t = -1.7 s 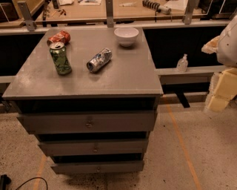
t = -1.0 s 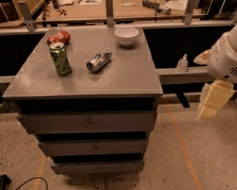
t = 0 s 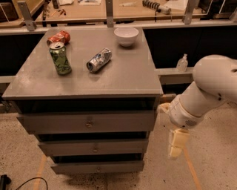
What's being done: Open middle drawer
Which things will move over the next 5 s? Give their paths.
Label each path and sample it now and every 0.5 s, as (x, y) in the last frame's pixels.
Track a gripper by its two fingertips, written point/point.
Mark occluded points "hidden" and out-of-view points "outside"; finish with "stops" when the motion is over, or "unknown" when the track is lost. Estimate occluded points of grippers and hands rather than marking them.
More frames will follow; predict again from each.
robot gripper: (158, 108)/(172, 158) (152, 116)/(167, 164) (143, 123)/(156, 169) (134, 129)/(143, 175) (125, 135)/(130, 181) (124, 138)/(128, 183) (123, 142)/(125, 186) (121, 141)/(123, 182) (123, 136)/(124, 177) (122, 135)/(123, 176) (121, 136)/(122, 169)

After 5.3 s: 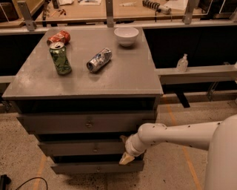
gray drawer with metal knob: (94, 146) (94, 147) (93, 149) (92, 152) (92, 153) (92, 153) (92, 153) (92, 153) (92, 153) (92, 154) (92, 156)
robot gripper: (120, 137)/(120, 164) (119, 137)/(119, 154) (119, 142)/(119, 152) (118, 147)/(119, 154) (119, 150)/(120, 155) (121, 149)/(121, 161) (123, 140)/(124, 177) (123, 139)/(124, 181) (122, 143)/(122, 180) (122, 148)/(122, 179) (121, 155)/(121, 176)

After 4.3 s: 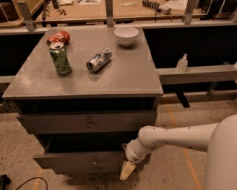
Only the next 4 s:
gray drawer with metal knob: (92, 153) (92, 155) (92, 158) (91, 160) stops
robot gripper: (122, 145)/(122, 180) (121, 153)/(121, 177) (120, 160)/(121, 174) (120, 166)/(121, 173) (119, 167)/(120, 173) (120, 159)/(121, 173) (123, 154)/(124, 169) (136, 152)/(137, 158) (154, 143)/(154, 147)

